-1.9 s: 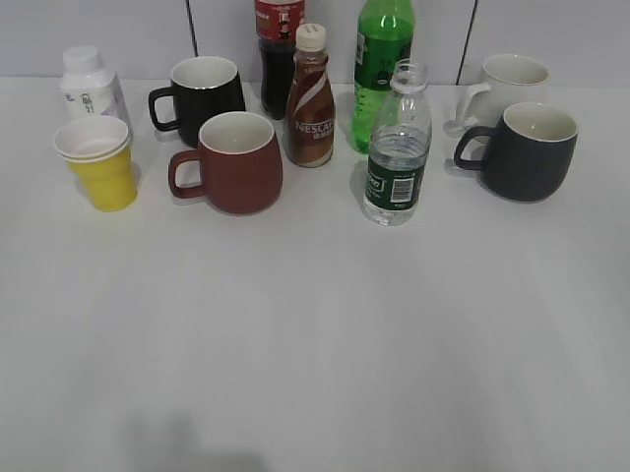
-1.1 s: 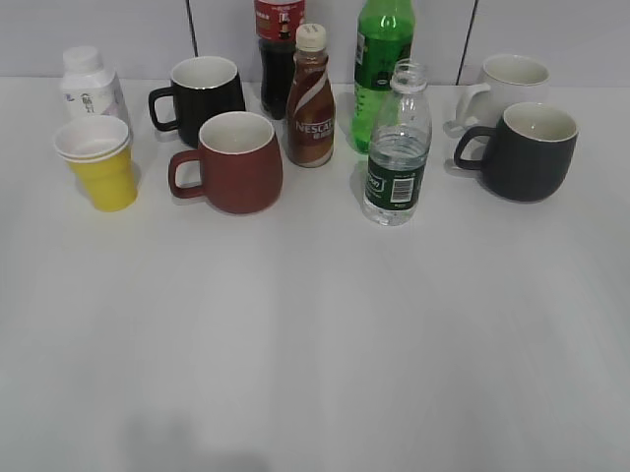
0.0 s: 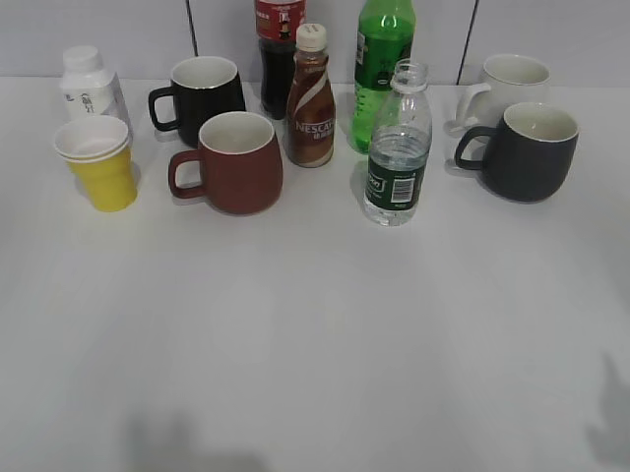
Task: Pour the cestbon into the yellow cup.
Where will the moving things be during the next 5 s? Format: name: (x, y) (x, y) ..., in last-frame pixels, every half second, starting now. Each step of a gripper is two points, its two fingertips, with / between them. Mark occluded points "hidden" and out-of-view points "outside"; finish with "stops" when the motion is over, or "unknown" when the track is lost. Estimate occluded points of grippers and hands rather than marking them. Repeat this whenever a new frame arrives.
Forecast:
yellow paper cup: (98, 163) (98, 163) (98, 163) (98, 163) (98, 163) (98, 163) (102, 160) (101, 158) (100, 157) (93, 167) (111, 194)
robot's left gripper: outside outside outside (3, 199)/(45, 196) (50, 220)/(100, 225) (71, 199)/(123, 205) (91, 184)/(140, 189) (90, 168)/(139, 173) (98, 162)/(133, 165) (95, 171)/(124, 174) (118, 202)/(145, 212)
robot's right gripper: outside outside (600, 107)/outside (518, 119)/(579, 108) (484, 122)/(540, 108) (473, 123)/(529, 107) (473, 124)/(528, 108) (473, 123)/(528, 108) (472, 124)/(527, 108) (448, 142)/(499, 117) (398, 209)/(440, 178)

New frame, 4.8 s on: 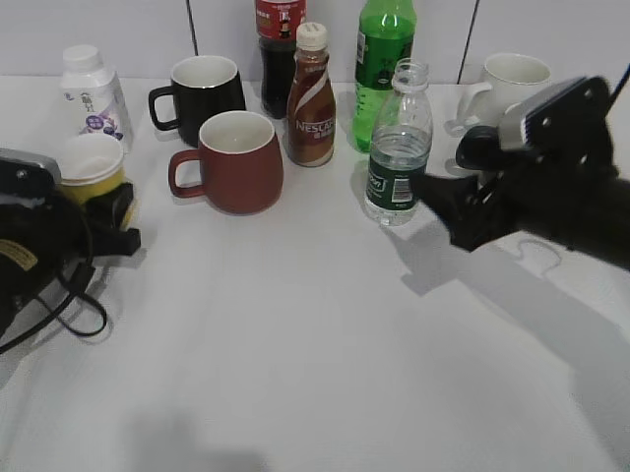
yellow paper cup: (96, 183) (134, 210) (172, 231) (216, 225) (256, 198) (272, 198) (303, 213) (313, 230) (315, 231) stops
clear Cestbon water bottle with dark green label: (399, 147) (399, 147) (400, 146) (400, 143) (392, 129) (380, 102) (377, 112) (378, 124) (381, 128) (381, 132) (381, 134)
robot's left gripper: (98, 189)/(127, 194) (145, 219)/(170, 234) (182, 231)/(202, 251) (234, 223)/(254, 246) (275, 190)/(295, 213) (275, 201)/(295, 221) (315, 219)/(333, 241) (319, 232)/(336, 256) stops
robot's right gripper: (416, 183)/(460, 153) (386, 202)/(427, 174) (367, 191)/(405, 164) (370, 187)/(398, 167) (365, 169)/(393, 141) (363, 136)/(384, 95) (368, 140)/(380, 93) (373, 142)/(378, 95) (379, 139)/(382, 93) stops

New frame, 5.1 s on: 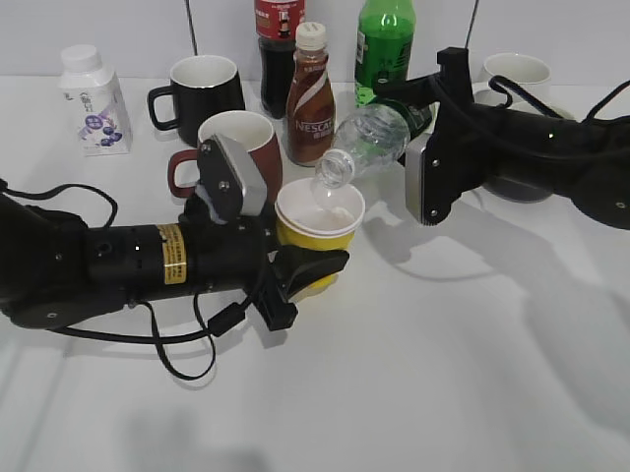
yellow paper cup: (319, 234) (319, 234) (319, 234) (319, 235) (319, 235) (319, 236) (316, 213) (269, 179) (176, 144) (108, 123) (87, 129)
clear Cestbon water bottle with dark green label: (381, 134) (381, 132) (381, 130) (381, 123) (381, 116) (381, 108) (387, 81) (394, 70) (399, 74) (403, 79) (406, 83)
robot's left gripper: (324, 234)/(340, 258) (324, 234)/(340, 259) (324, 234)/(340, 259) (324, 235)/(340, 260) (325, 236)/(340, 261) (324, 236)/(340, 261) (326, 229)/(342, 253) (289, 183)/(308, 204) (187, 144)/(209, 158) (113, 126)/(138, 134) (96, 132)/(122, 137)
robot's right gripper: (383, 136)/(382, 92) (384, 131)/(381, 88) (385, 126)/(382, 84) (387, 115)/(385, 72) (390, 108)/(388, 66) (387, 109)/(389, 64) (372, 122)/(391, 77) (367, 115)/(396, 86) (371, 123)/(400, 97) (374, 130)/(404, 106) (376, 132)/(407, 113)

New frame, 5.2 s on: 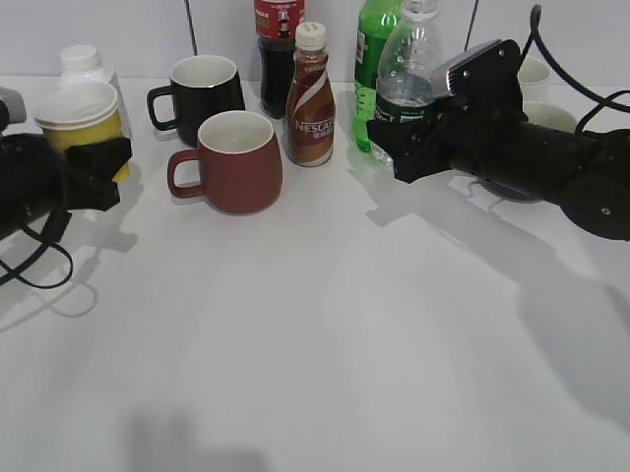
yellow paper cup: (85, 134) (94, 145) (100, 154) (103, 159) (105, 163) stops
clear Cestbon water bottle with dark green label: (407, 84) (407, 84) (407, 84) (407, 84) (407, 84) (404, 91) (399, 120) (395, 129) stops
robot's left gripper: (98, 141)/(124, 148) (104, 150)/(129, 156) (113, 168)/(139, 175) (108, 166)/(145, 176) (104, 175)/(146, 187) (84, 188)/(131, 199) (65, 200)/(114, 211) (30, 159)/(84, 168) (27, 140)/(81, 150) outside/(14, 92) outside
robot's right gripper: (375, 128)/(406, 108) (375, 127)/(406, 108) (375, 127)/(406, 108) (375, 127)/(406, 108) (375, 127)/(406, 108) (374, 134)/(404, 114) (371, 168)/(400, 149) (364, 178)/(400, 157) (383, 207)/(422, 191) (419, 204)/(460, 186) (440, 172)/(487, 154)

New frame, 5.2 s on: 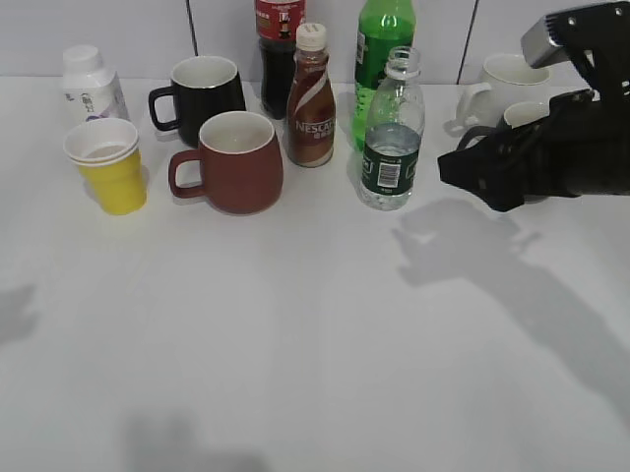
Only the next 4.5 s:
robot's right gripper: (445, 170)/(494, 151) outside outside outside outside outside outside stops

